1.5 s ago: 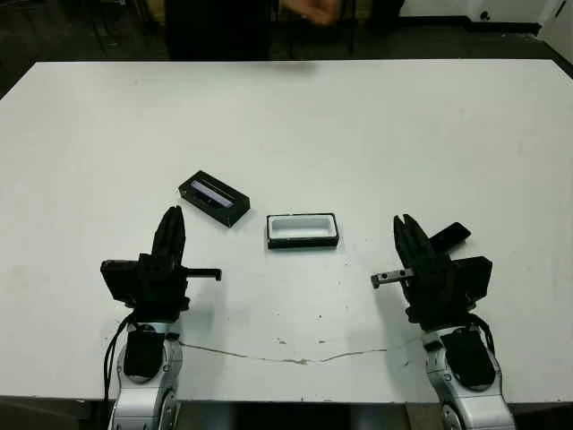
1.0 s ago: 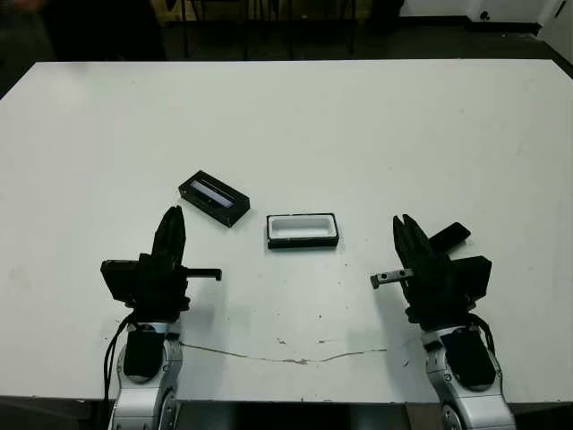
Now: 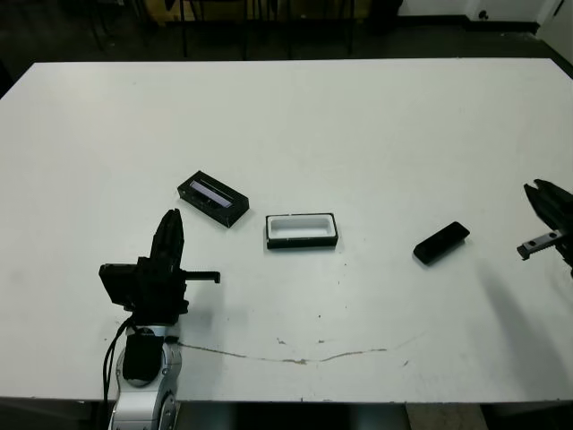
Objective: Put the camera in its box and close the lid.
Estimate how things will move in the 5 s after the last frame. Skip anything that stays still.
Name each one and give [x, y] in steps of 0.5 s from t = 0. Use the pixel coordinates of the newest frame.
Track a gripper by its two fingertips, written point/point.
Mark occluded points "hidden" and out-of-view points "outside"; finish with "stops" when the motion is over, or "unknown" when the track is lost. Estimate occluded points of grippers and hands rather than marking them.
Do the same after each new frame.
small black camera: [442, 244] [442, 244] [442, 244] [436, 241] [424, 236] [414, 233] [408, 232] stops
right gripper: [525, 185]/[535, 180] [500, 212]/[509, 207] [476, 239]/[483, 233] [455, 244]/[461, 237] [437, 233]/[442, 226] [431, 218]/[436, 211] [449, 198]/[455, 191] [445, 190]/[454, 184] [413, 202]/[440, 193] [387, 220]/[440, 200] [377, 236]/[443, 214]

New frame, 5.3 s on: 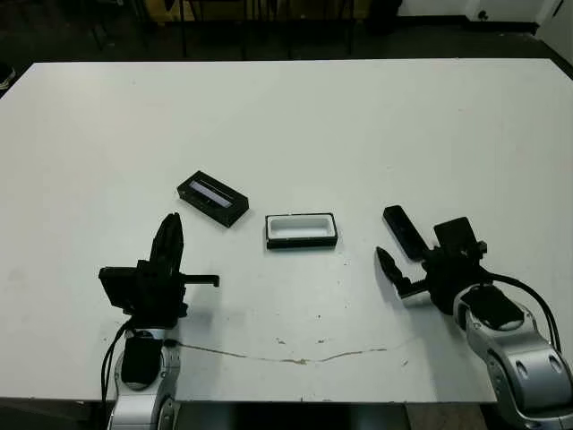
small black camera: [406, 232] [404, 233] [402, 234] [422, 179] [418, 156] [377, 180] [336, 205] [309, 220] [305, 220] stops
left gripper: [170, 214]/[177, 213] [171, 215]/[178, 214] [171, 216]/[178, 215] [172, 216]/[179, 215] [173, 215]/[180, 214] [174, 211]/[182, 210] [176, 208]/[183, 206] stops
right gripper: [377, 247]/[440, 228] [384, 246]/[429, 233] [391, 245]/[419, 238] [409, 194]/[438, 182] [407, 173]/[432, 156] [376, 194]/[389, 175] [345, 216]/[346, 194] [324, 229]/[318, 206] [319, 229]/[314, 205] [318, 231]/[313, 207] [317, 233]/[310, 210]

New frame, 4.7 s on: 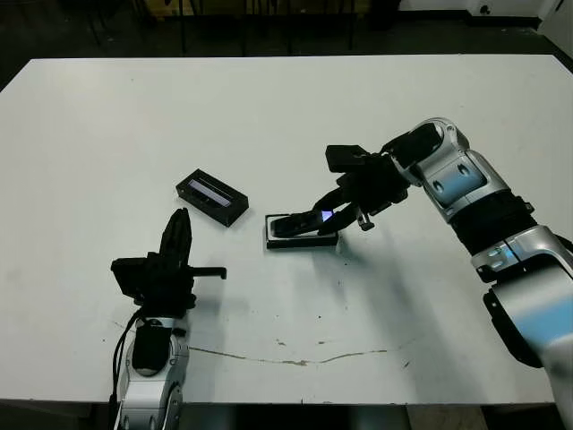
black box lid: [214, 199] [214, 199] [214, 199] [214, 199] [214, 199] [214, 199] [214, 199] [214, 199] [214, 199] [211, 200] [199, 205]
left gripper: [178, 210]/[186, 208] [179, 210]/[186, 209] [179, 211]/[186, 210] [178, 196]/[185, 195] [176, 170]/[184, 170] [174, 144]/[183, 144] [232, 73]/[237, 77] [243, 120]/[244, 126] [228, 183]/[226, 189] [224, 202]/[220, 208] [212, 209]/[207, 213]
right gripper: [319, 233]/[312, 210] [315, 233]/[309, 210] [312, 233]/[306, 211] [320, 222]/[322, 197] [335, 205]/[350, 174] [351, 187]/[379, 150] [359, 174]/[374, 156] [361, 178]/[367, 171] [362, 187]/[368, 179] [363, 193]/[369, 185] [362, 193]/[368, 186]

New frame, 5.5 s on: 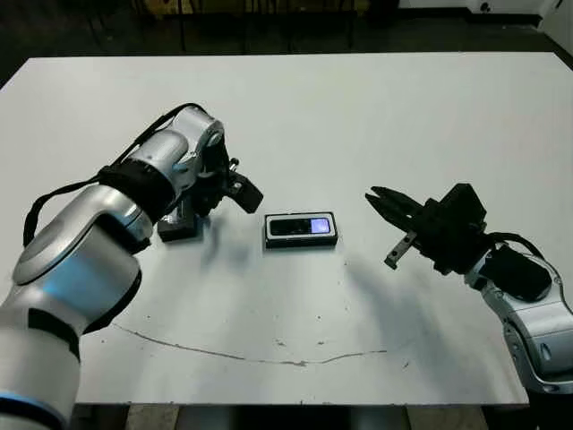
black box lid: [181, 209] [164, 208] [162, 208] [162, 208] [162, 208] [162, 208] [162, 208] [162, 208] [162, 208] [165, 205] [171, 198]
left gripper: [198, 215]/[192, 219] [182, 224]/[176, 227] [258, 156]/[260, 161] [181, 113]/[198, 124] [154, 139]/[191, 159] [143, 157]/[193, 175] [139, 178]/[189, 192] [137, 196]/[187, 208] [136, 207]/[187, 218] [135, 210]/[185, 220] [140, 205]/[187, 216]
right gripper: [365, 194]/[372, 187] [366, 195]/[372, 188] [367, 197]/[373, 190] [369, 201]/[375, 193] [369, 204]/[375, 197] [370, 206]/[376, 199] [369, 207]/[375, 201] [369, 209]/[375, 202] [369, 209]/[375, 202] stops

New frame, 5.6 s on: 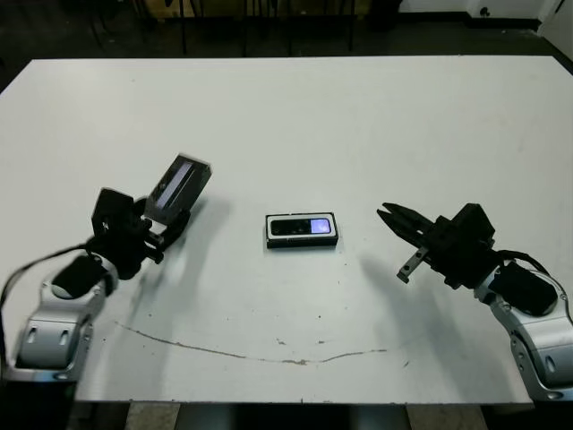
black box lid: [178, 190] [228, 196] [271, 202] [280, 207] [283, 218] [286, 216] [295, 219] [303, 223] [309, 228] [307, 229] [303, 229]
left gripper: [146, 199]/[189, 211] [200, 194]/[224, 218] [246, 190]/[254, 223] [255, 195]/[265, 227] [260, 207]/[266, 238] [263, 216]/[268, 246] [271, 216]/[275, 248] [279, 216]/[282, 250] [284, 218]/[288, 251] [264, 211]/[269, 252] [236, 202]/[244, 253]
right gripper: [377, 211]/[383, 203] [384, 210]/[391, 203] [391, 209]/[397, 203] [392, 208]/[398, 202] [393, 208]/[399, 203] [395, 210]/[401, 203] [394, 211]/[401, 205] [394, 212]/[400, 206] [392, 213]/[398, 207] stops

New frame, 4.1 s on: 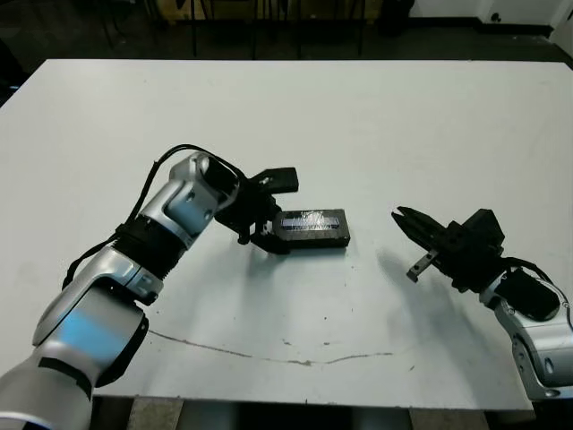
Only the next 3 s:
left gripper: [286, 219]/[289, 252] [258, 210]/[264, 252] [230, 201]/[238, 253] [222, 173]/[244, 213] [243, 149]/[277, 165] [308, 192]/[316, 193] [299, 200]/[306, 202]
right gripper: [391, 213]/[397, 207] [390, 215]/[397, 208] [389, 216]/[396, 210] [392, 216]/[399, 210] [398, 214]/[405, 208] [405, 211]/[412, 206] [405, 212]/[411, 207]

